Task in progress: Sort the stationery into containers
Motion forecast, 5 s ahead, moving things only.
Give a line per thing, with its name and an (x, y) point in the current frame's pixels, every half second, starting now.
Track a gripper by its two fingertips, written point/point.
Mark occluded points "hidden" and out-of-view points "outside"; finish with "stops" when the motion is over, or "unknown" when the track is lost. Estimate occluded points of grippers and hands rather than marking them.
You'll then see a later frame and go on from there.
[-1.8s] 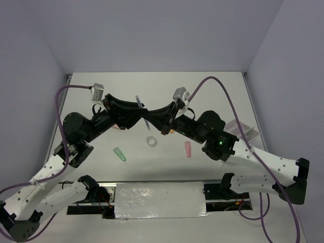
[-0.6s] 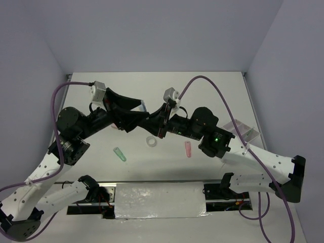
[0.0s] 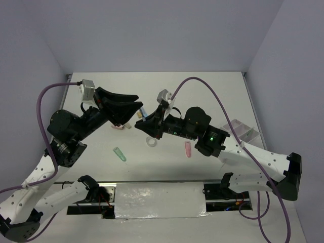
blue pen: (144, 117) (141, 115) (134, 110) hidden (138, 103) hidden hidden hidden hidden hidden hidden
robot's left gripper: (138, 96)/(142, 102) (142, 98)/(143, 99) (133, 90)/(134, 91) (137, 91)/(138, 92) (122, 92)/(136, 99) (99, 111)/(119, 109) (102, 127)/(122, 128) stops
robot's right gripper: (135, 124)/(135, 122) (134, 121)/(135, 120) (125, 112)/(126, 110) (120, 115)/(120, 113) (128, 107)/(129, 105) (209, 86)/(211, 86) (263, 109)/(264, 111) (258, 126)/(260, 128) (258, 127)/(260, 128) (257, 131)/(259, 132) (257, 129)/(260, 134)

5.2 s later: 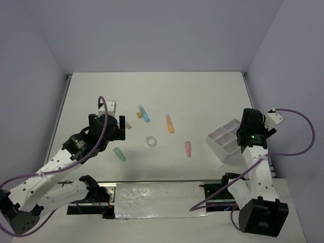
robot's left gripper: (103, 127)/(123, 128) (102, 127)/(122, 128) (100, 128)/(120, 128) (92, 128)/(112, 125) (85, 127)/(105, 122) (88, 127)/(108, 123) (88, 127)/(108, 123) (99, 126)/(118, 122) (114, 130)/(129, 127) (132, 140)/(144, 138) (139, 142)/(150, 141)
robot's right gripper: (254, 126)/(263, 136) (254, 117)/(267, 132) (256, 94)/(273, 109) (215, 71)/(236, 72) (169, 102)/(186, 90) (153, 119)/(171, 111) (157, 117)/(167, 114) (153, 134)/(159, 132) (155, 132)/(163, 129) (168, 118)/(176, 116) (171, 125)/(179, 122)

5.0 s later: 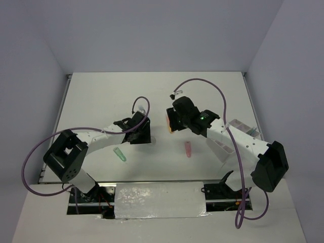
clear tape roll: (151, 141) (150, 140) (152, 127) (154, 128) (166, 125) (191, 115) hidden hidden hidden hidden hidden
robot's left gripper: (139, 142)/(150, 141) (145, 140)/(147, 140) (149, 126)/(149, 126) (153, 127)/(153, 127) (152, 129)/(154, 128) (135, 124)/(151, 121) (108, 127)/(128, 126) (104, 130)/(124, 130) (107, 130)/(126, 130) stops
robot's right gripper: (171, 125)/(179, 122) (171, 127)/(179, 124) (161, 127)/(172, 124) (154, 129)/(163, 127) (156, 130)/(157, 129) (179, 118)/(182, 118) (235, 116)/(238, 118) (247, 121)/(250, 123) (241, 126)/(244, 128) (239, 125)/(245, 129) (230, 116)/(242, 123)

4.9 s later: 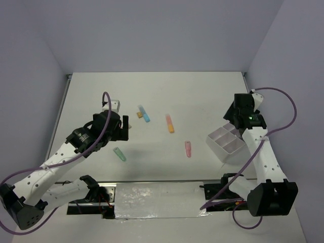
green correction tape: (119, 154) (119, 154) (119, 154) (119, 154) (120, 154) (124, 150) (130, 134) (133, 132) (135, 130) (138, 129) (199, 111)
robot's left gripper: (107, 130)/(127, 131) (102, 132)/(121, 130) (106, 146)/(123, 140) (109, 153)/(123, 147) (117, 152)/(123, 148) (118, 149)/(123, 146) (125, 130)/(129, 126) (130, 127)/(133, 123) (130, 126)/(133, 122) (128, 130)/(138, 118) (110, 117)/(126, 108)
robot's right gripper: (230, 116)/(242, 123) (193, 104)/(209, 105) (176, 124)/(189, 121) (173, 125)/(186, 121) (172, 125)/(185, 121) (166, 128)/(177, 124) (146, 136)/(153, 133) (134, 137)/(139, 134) (133, 133)/(136, 132) (138, 133)/(140, 132) (194, 115)/(197, 115)

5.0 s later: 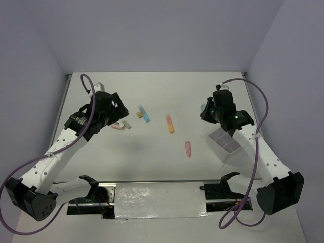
green correction tape: (205, 109) hidden hidden hidden hidden (229, 128) stops
robot's left gripper: (111, 118)/(127, 110) (99, 128)/(119, 125) (99, 130)/(119, 128) (100, 130)/(119, 129) (101, 130)/(120, 129) (100, 131)/(119, 130) (101, 131)/(120, 130) (145, 132)/(163, 134) (177, 136)/(193, 139) (176, 143)/(189, 145) (173, 145)/(187, 147)
robot's right gripper: (202, 114)/(204, 115) (225, 119)/(228, 121) (232, 119)/(234, 121) (231, 125)/(233, 126) (230, 127)/(233, 129) (228, 126)/(235, 130) (223, 96)/(235, 102) (218, 106)/(235, 112) (217, 107)/(234, 112) (216, 107)/(232, 112) (215, 108)/(231, 112)

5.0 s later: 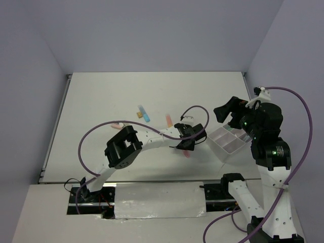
pink correction tape: (186, 149) (183, 150) (174, 147) (159, 126) (147, 118) (151, 114) (171, 113) (190, 112) (228, 116) (229, 121) (235, 124)
robot's left gripper: (173, 145)/(187, 147) (177, 148)/(185, 149) (169, 149)/(174, 148) (155, 123)/(159, 120) (141, 116)/(144, 112) (143, 117)/(146, 113) (140, 120)/(150, 108) (115, 104)/(129, 90) (107, 127)/(127, 124) (104, 129)/(124, 128) (103, 129)/(124, 128)
robot's right gripper: (215, 108)/(231, 112) (213, 108)/(228, 112) (209, 110)/(224, 113) (179, 125)/(190, 124) (148, 130)/(157, 124) (143, 121)/(147, 118) (146, 119)/(148, 118) (185, 115)/(188, 115) (225, 117)/(227, 119) (227, 121)/(229, 122) (233, 123)/(235, 125)

